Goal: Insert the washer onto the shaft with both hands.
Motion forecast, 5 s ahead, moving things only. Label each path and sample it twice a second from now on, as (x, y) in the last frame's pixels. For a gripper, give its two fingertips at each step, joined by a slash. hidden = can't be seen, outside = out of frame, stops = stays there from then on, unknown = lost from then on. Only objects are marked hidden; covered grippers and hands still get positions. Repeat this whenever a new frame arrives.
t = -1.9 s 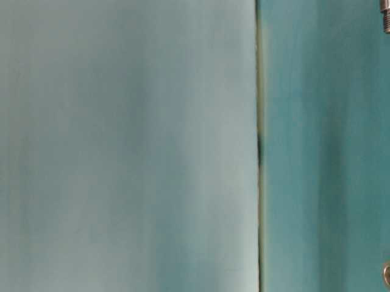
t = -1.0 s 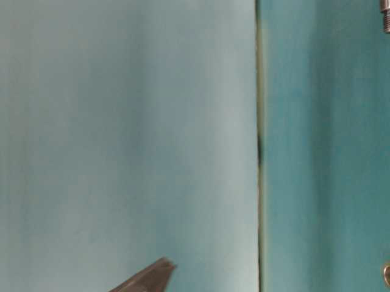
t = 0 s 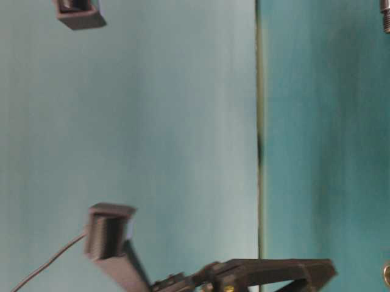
left gripper: (335, 269)/(332, 266) (353, 272)/(351, 268) (364, 273)/(366, 272) (364, 271)/(375, 278) (363, 270)/(384, 285) (366, 268)/(389, 289) (374, 265)/(389, 286) (378, 264)/(389, 285) stops
right gripper: outside outside outside outside outside (360, 0)/(378, 0) (369, 0)/(386, 0) (377, 0)/(389, 0) (383, 0)/(389, 0) (386, 0)/(389, 0) (387, 0)/(389, 0)

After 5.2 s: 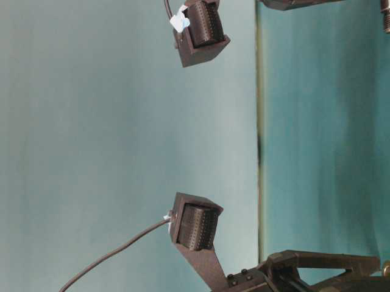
left gripper: (380, 265)/(389, 286) (380, 265)/(389, 286) (381, 266)/(389, 287) (382, 266)/(389, 287) (384, 267)/(389, 287) (386, 268)/(389, 287) (388, 270)/(389, 286) (389, 272)/(389, 283) stops

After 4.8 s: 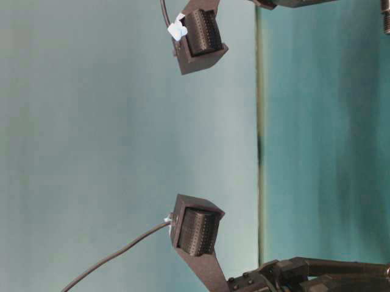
metal washer: (389, 276) (389, 275) (378, 263) (362, 242) (341, 216) (306, 195) (279, 175) (266, 158) (255, 139) (253, 122) (268, 112)
threaded metal shaft: (388, 1) (387, 1) (370, 3) (356, 4) (345, 11) (327, 18) (312, 25) (302, 33) (294, 39) (291, 44) (299, 49)
left gripper: (389, 273)/(389, 282) (389, 273)/(389, 282) (378, 262)/(388, 269) (362, 241)/(376, 248) (342, 216)/(353, 221) (308, 196)/(316, 196) (282, 177)/(288, 174) (268, 160)/(274, 156) (257, 141)/(263, 136) (255, 124)/(261, 119) (270, 114)/(276, 109)
right gripper: (387, 0)/(389, 0) (386, 0)/(389, 0) (372, 0)/(382, 0) (361, 0)/(369, 0) (351, 1)/(359, 1) (336, 7)/(343, 4) (323, 13)/(331, 9) (314, 20)/(323, 17) (307, 27)/(315, 24) (304, 33)/(313, 30) (312, 38)/(320, 36)

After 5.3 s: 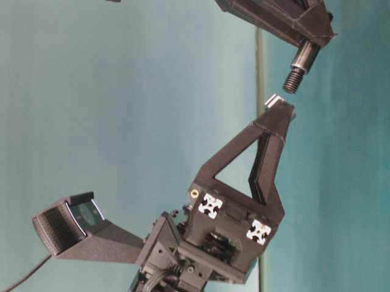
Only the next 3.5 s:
metal washer: (280, 107) (284, 93) (290, 85) (295, 79) (300, 70) (301, 65) stops
threaded metal shaft: (307, 54) (307, 56) (305, 59) (303, 62) (301, 66) stops
left gripper: (281, 109)/(287, 103) (285, 95)/(292, 87) (291, 87)/(298, 79) (297, 80)/(304, 72) (301, 72)/(309, 63) (301, 67)/(309, 57) (297, 69)/(306, 56) (295, 70)/(305, 55)
right gripper: (320, 43)/(328, 41) (319, 47)/(327, 45) (317, 50)/(326, 49) (316, 54)/(324, 53) (314, 57)/(322, 57) stops

